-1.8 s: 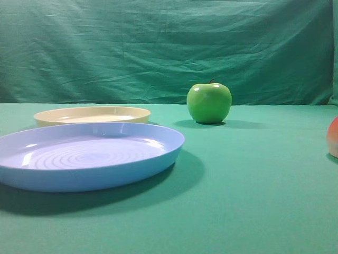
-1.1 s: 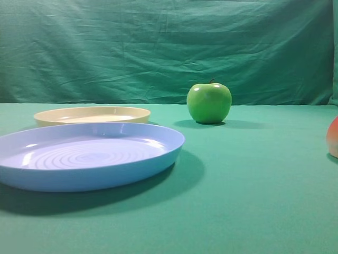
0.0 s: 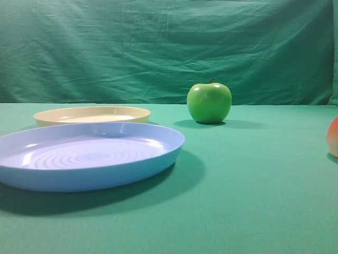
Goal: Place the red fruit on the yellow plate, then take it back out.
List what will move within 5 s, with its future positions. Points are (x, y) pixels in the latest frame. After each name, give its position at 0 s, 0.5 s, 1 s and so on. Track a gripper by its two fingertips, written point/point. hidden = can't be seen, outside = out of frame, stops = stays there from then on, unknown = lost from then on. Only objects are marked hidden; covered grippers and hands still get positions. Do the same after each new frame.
red and yellow peach: (337, 136) (337, 136) (337, 136) (337, 136) (337, 136) hidden hidden hidden (111, 68) (108, 95) (99, 107)
black robot gripper: outside outside outside outside (334, 119)/(337, 114) outside outside outside (99, 72)/(121, 65) (96, 100)/(120, 92) (84, 113)/(124, 102)

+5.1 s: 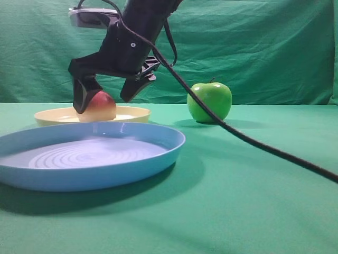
black robot gripper: (80, 113)/(126, 102) (127, 22)/(138, 23) outside outside outside outside outside outside outside outside outside

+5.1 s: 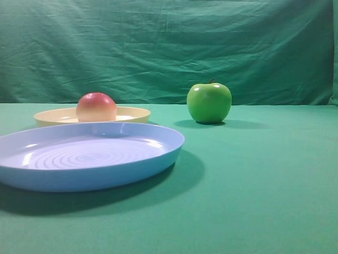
red and yellow peach: (97, 108) (97, 108) (97, 108) (97, 108) (97, 108) (97, 108) (97, 108) (97, 108) (98, 108) (106, 85) (139, 6)
black robot gripper: outside outside outside outside outside (183, 24)/(189, 25) (110, 59)/(116, 61) (76, 78)/(119, 86) (72, 117)/(116, 114) (95, 93)/(118, 87) (127, 9)/(148, 5)

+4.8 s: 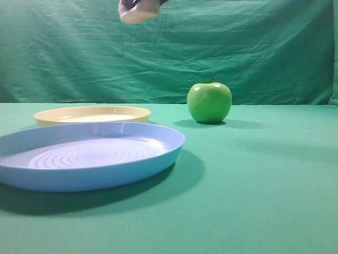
red and yellow peach: (139, 6) hidden (337, 13) hidden hidden hidden hidden hidden hidden hidden hidden
black robot gripper: (127, 9)/(148, 5) outside (332, 14)/(337, 11) outside outside (327, 81)/(337, 79) outside outside outside outside outside

